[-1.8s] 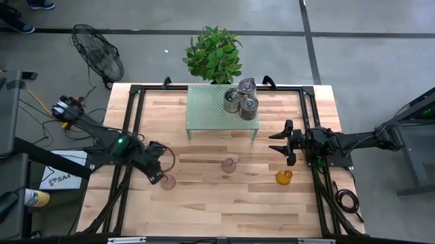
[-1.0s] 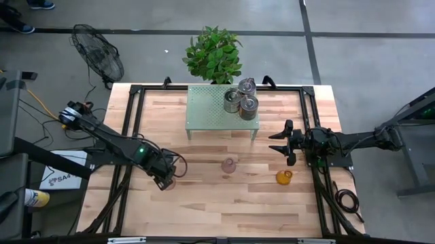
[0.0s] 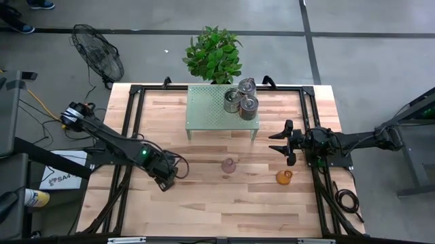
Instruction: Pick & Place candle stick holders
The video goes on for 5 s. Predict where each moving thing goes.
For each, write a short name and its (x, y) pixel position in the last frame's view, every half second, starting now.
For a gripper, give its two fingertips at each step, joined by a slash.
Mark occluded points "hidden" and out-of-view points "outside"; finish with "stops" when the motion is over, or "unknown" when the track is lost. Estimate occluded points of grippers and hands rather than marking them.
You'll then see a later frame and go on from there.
pink glass candlestick holder: (168, 182) (168, 181) (175, 171) (187, 154) (194, 137) (198, 121) (202, 104) stops
robot's left gripper: (162, 173)/(165, 177) (164, 176)/(165, 177) (167, 176)/(168, 177) (180, 156)/(180, 157) (188, 124)/(188, 125) (192, 100)/(193, 100) (196, 98)/(197, 99) stops

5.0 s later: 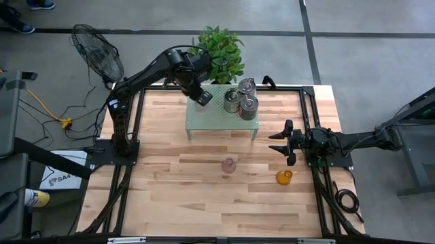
pink glass candlestick holder: (202, 104) (202, 106) (202, 106) (201, 106) (200, 104) (201, 109) (199, 111) (197, 112) stops
robot's left gripper: (197, 98)/(197, 98) (197, 99)/(197, 100) (197, 99)/(197, 100) (197, 99)/(197, 100) (194, 96)/(195, 97) (194, 102)/(195, 102) (193, 109)/(193, 110) (190, 111)/(191, 112) (193, 109)/(194, 110) (194, 107)/(194, 108) (194, 105)/(195, 108)

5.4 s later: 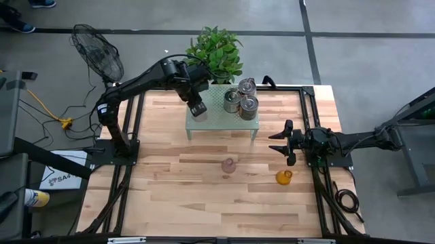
pink glass candlestick holder: (199, 113) (199, 113) (199, 113) (199, 113) (199, 113) (199, 113) (199, 113) (199, 113) (199, 113) (201, 111) (206, 106)
robot's left gripper: (196, 100)/(197, 102) (196, 98)/(198, 102) (192, 90)/(195, 94) (194, 105)/(194, 105) (195, 132)/(195, 132) (201, 130)/(201, 130) (199, 120)/(199, 120) (196, 114)/(196, 114) (194, 113)/(194, 113) (197, 114)/(197, 114) (201, 105)/(201, 105)

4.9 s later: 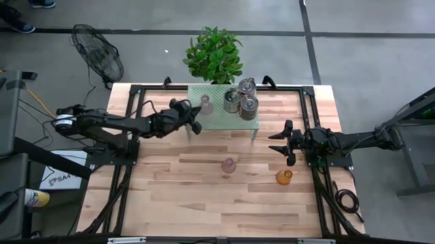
pink glass candlestick holder: (205, 106) (207, 105) (209, 104) (210, 102) (211, 101) (211, 101) (211, 100) (211, 99) (210, 98) stops
robot's left gripper: (201, 107)/(201, 107) (202, 105)/(202, 105) (205, 109)/(205, 109) (207, 103)/(207, 103) (209, 104)/(209, 104) (211, 102)/(211, 102) (214, 100)/(214, 100) (209, 101)/(209, 101) (206, 99)/(206, 99) (205, 96)/(205, 96) (207, 96)/(207, 96)

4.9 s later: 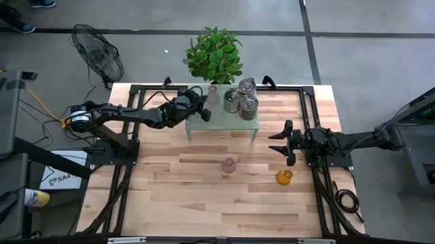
robot's left gripper: (207, 96)/(207, 96) (204, 99)/(204, 99) (196, 118)/(196, 118) (187, 131)/(187, 131) (185, 147)/(185, 147) (178, 159)/(178, 159) (178, 156)/(178, 156) (181, 152)/(181, 152) stops
robot's right gripper: (268, 146)/(268, 138) (268, 146)/(268, 138) (268, 146)/(268, 138) (268, 146)/(268, 138) (269, 148)/(268, 141) (274, 151)/(271, 144) (267, 161)/(266, 153) (281, 164)/(284, 157) (287, 178)/(288, 170) (287, 181)/(287, 172) (290, 182)/(292, 173)

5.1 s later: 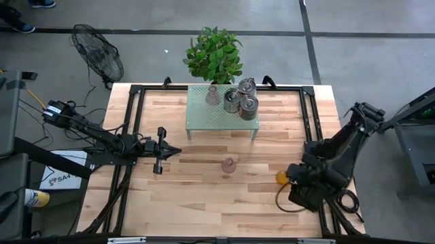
amber glass candlestick holder: (284, 177) (284, 177) (283, 177) (282, 176) (280, 175) (276, 175) (273, 176) (270, 176) (268, 176) stops
robot's right gripper: (290, 182)/(292, 174) (288, 189)/(292, 183) (286, 185)/(291, 179) (285, 180)/(289, 174) (281, 176)/(285, 169) (273, 173)/(277, 167) (274, 175)/(278, 168) (271, 177)/(276, 170) (264, 176)/(269, 169) (262, 174)/(266, 167) (262, 173)/(265, 168)

